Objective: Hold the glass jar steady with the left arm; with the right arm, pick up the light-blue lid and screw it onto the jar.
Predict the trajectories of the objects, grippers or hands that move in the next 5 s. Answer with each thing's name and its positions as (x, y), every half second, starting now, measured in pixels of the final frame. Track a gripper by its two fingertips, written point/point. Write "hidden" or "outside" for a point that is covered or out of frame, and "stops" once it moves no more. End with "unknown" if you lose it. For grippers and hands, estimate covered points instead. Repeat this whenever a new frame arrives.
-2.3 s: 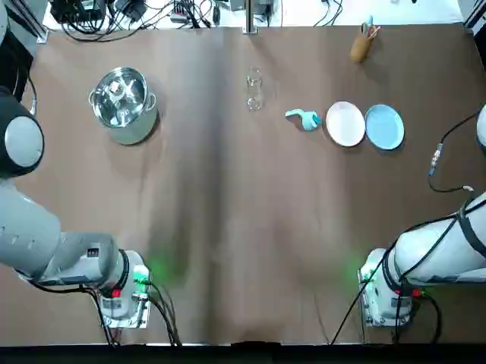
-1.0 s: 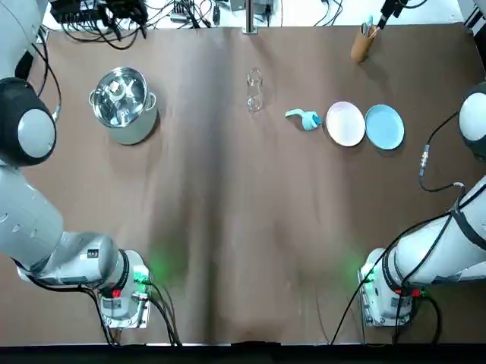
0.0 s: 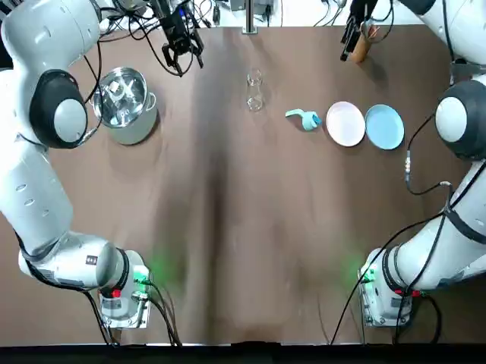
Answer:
left gripper: (181, 75)/(202, 67) (193, 76)/(212, 57) (204, 75)/(220, 54) (216, 74)/(227, 52) (223, 73)/(232, 52) (225, 73)/(233, 53) (225, 76)/(233, 55) (224, 83)/(227, 61) (223, 91)/(222, 66) (222, 93)/(226, 75) (222, 95)/(230, 85)
right gripper: (342, 61)/(344, 42) (330, 88)/(329, 69) (324, 96)/(324, 75) (320, 107)/(322, 85) (317, 115)/(321, 93) (315, 121)/(319, 99) (313, 126)/(318, 105) (312, 128)/(317, 108) (311, 130)/(317, 110) stops

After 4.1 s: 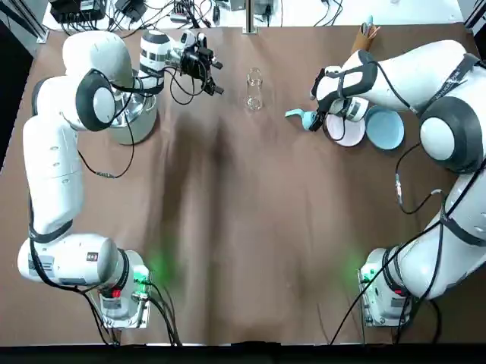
light-blue lid with strap: (306, 120) (306, 120) (305, 120) (304, 117) (301, 103) (305, 81) (309, 59) (302, 56) (285, 58) (276, 60) (268, 61)
left gripper: (222, 92)/(222, 67) (222, 94)/(226, 76) (222, 96)/(231, 86) (223, 98)/(234, 92) (225, 103)/(236, 92) (228, 109)/(238, 92) (230, 115)/(239, 93) (232, 113)/(241, 90) (234, 115)/(241, 91) (238, 117)/(245, 93) (241, 120)/(248, 96)
right gripper: (311, 130)/(317, 111) (310, 130)/(316, 112) (310, 130)/(314, 113) (308, 126)/(312, 110) (307, 113)/(311, 97) (311, 91)/(315, 74) (316, 68)/(320, 52) (306, 65)/(311, 48) (288, 67)/(292, 50) (282, 68)/(286, 51) (277, 69)/(279, 52)

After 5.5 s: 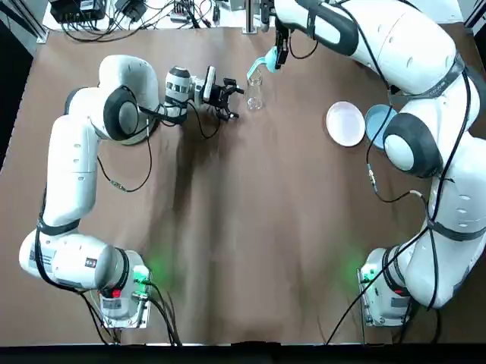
light-blue lid with strap: (267, 61) (267, 63) (262, 60) (257, 56) (257, 60) (257, 63) (259, 66) stops
left gripper: (238, 116)/(244, 92) (238, 112)/(242, 90) (245, 108)/(246, 86) (252, 105)/(251, 83) (257, 106)/(254, 84) (261, 107)/(258, 85) (263, 108)/(260, 88) stops
right gripper: (277, 69)/(279, 52) (277, 69)/(278, 53) (272, 66)/(272, 50) (267, 62)/(267, 47) (267, 66)/(267, 51) (267, 70)/(267, 54) (269, 73)/(268, 57) stops

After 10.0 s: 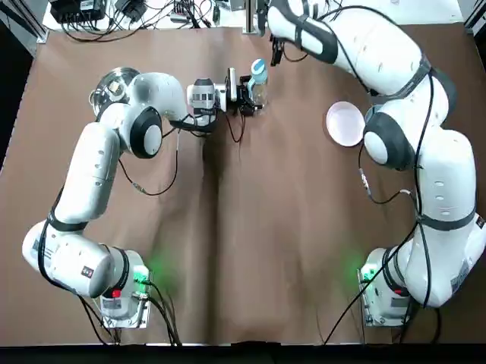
right gripper: (273, 66)/(272, 45) (289, 45)/(293, 26) (276, 50)/(276, 35) (264, 54)/(269, 38) (248, 61)/(268, 55) (247, 67)/(269, 63) (249, 69)/(269, 65) (250, 71)/(270, 66) (252, 73)/(270, 68) (253, 71)/(270, 70) (254, 70)/(270, 72)

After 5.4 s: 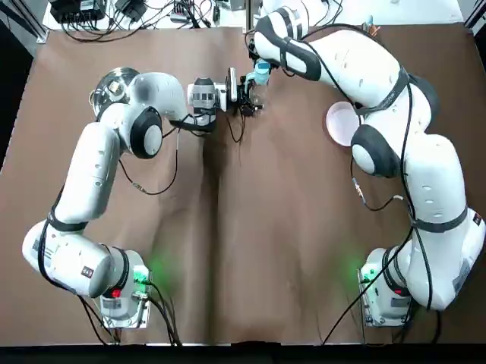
right gripper: (254, 69)/(270, 74) (255, 66)/(269, 76) (256, 63)/(267, 79) (261, 63)/(267, 80) (267, 62)/(267, 81) (273, 59)/(271, 78) (282, 54)/(280, 74) (305, 37)/(311, 57) (332, 22)/(345, 41) (368, 10)/(388, 24) (395, 3)/(418, 14)

